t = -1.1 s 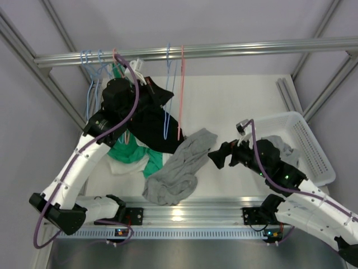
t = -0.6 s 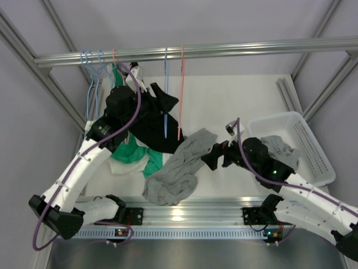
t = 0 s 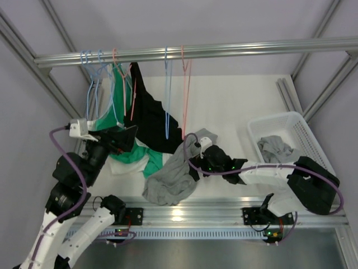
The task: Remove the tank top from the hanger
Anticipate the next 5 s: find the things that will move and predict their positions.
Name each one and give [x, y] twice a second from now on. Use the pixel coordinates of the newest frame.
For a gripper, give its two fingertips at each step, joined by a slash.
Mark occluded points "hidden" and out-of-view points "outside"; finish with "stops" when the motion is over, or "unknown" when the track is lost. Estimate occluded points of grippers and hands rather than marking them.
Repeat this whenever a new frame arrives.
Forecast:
grey tank top: [177, 169] [177, 169] [179, 169] [181, 169] [184, 168] [201, 164] [223, 150] [255, 124] [288, 134] [291, 134] [303, 131]
robot's left gripper: [118, 126]/[136, 125] [114, 140]/[134, 140] [114, 141]/[135, 141] [113, 142]/[134, 142] stops
robot's right gripper: [190, 172]/[205, 162] [184, 167]/[200, 157] [196, 165]/[204, 161] [197, 170]/[214, 163] [191, 168]/[202, 162] [207, 156]/[207, 156] [230, 128]/[231, 127] [286, 94]/[287, 94] [339, 91]/[340, 91] [324, 77]/[326, 78] outside

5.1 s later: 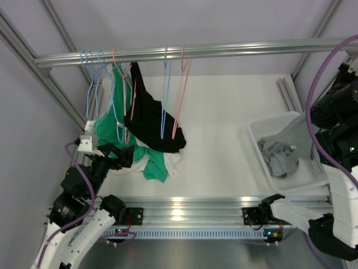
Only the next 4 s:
grey tank top: [305, 130] [311, 134] [289, 143] [283, 151] stops
robot's left gripper: [113, 143]/[133, 144] [114, 143]/[134, 145] [115, 143]/[134, 145] [114, 143]/[134, 144] [103, 144]/[123, 139] [99, 132]/[121, 127] [84, 147]/[108, 143] [86, 151]/[110, 147] [86, 151]/[110, 147]
robot's right gripper: outside [332, 88]/[333, 88] [309, 123]/[310, 124] [293, 147]/[295, 148] [292, 132]/[307, 148] [268, 114]/[294, 118] [276, 132]/[303, 134] [275, 136]/[302, 138] [275, 135]/[303, 137]

